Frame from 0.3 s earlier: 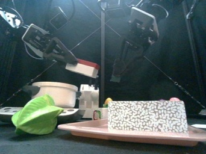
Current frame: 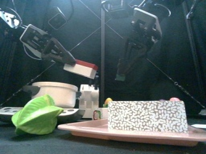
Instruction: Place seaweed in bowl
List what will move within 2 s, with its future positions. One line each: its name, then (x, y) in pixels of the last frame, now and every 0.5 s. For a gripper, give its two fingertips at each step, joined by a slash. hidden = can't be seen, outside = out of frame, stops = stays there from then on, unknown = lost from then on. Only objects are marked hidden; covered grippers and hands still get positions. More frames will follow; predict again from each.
white box with red lid: (81, 68) (78, 66) (76, 63) stops
green seaweed piece: (120, 77) (141, 80) (157, 85) (153, 92) (155, 101)
left gripper: (75, 63)/(73, 65) (72, 60)/(70, 63) (70, 58)/(68, 60) stops
right gripper: (122, 75)/(119, 74) (143, 79)/(140, 78) (158, 83)/(156, 83) (154, 92)/(152, 91) (156, 101)/(154, 100)

